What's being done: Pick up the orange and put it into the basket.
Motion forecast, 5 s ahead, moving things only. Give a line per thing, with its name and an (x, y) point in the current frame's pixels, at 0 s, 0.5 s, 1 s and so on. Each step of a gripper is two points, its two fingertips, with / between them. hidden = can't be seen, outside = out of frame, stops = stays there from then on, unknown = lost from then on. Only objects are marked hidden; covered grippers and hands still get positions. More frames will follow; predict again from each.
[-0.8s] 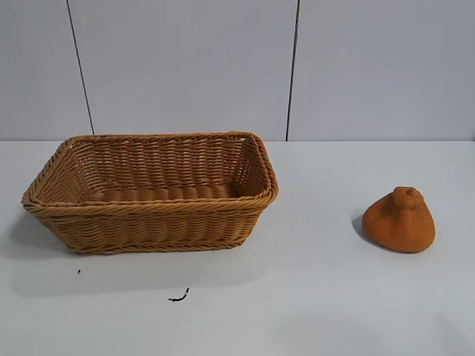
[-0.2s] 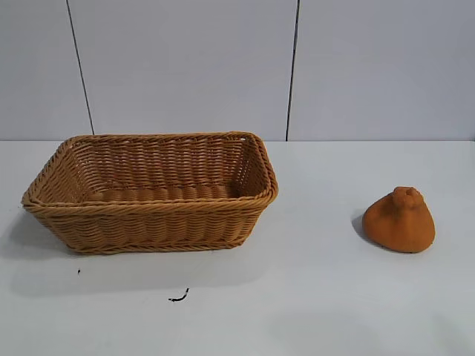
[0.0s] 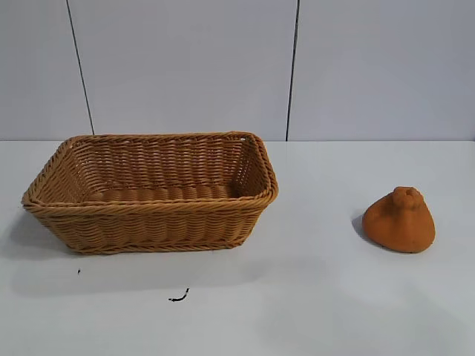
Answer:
orange with knobby top: (399, 222) (399, 222) (399, 222) (399, 222) (401, 221) (403, 193) (366, 104) (263, 79) (200, 129) (188, 180) (191, 192)
black robot gripper: outside outside (403, 135)/(474, 144) (387, 176)/(460, 186) (381, 217)/(440, 221) (395, 198)/(430, 188) (359, 109)/(391, 95) (259, 86)/(287, 72) (196, 137)/(221, 123) (169, 175)/(210, 169) (207, 152)/(262, 151)

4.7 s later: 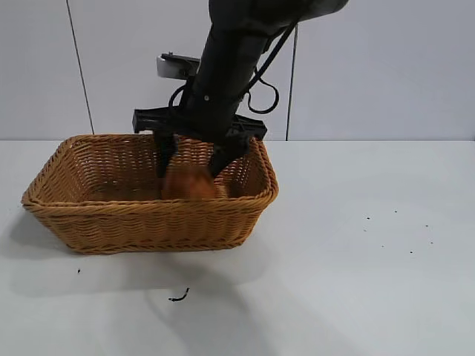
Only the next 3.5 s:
black robot gripper: (161, 177)/(212, 177) (233, 138)/(290, 137) (305, 99)/(367, 98) (373, 91)/(438, 94) (381, 83)/(450, 88) outside outside outside

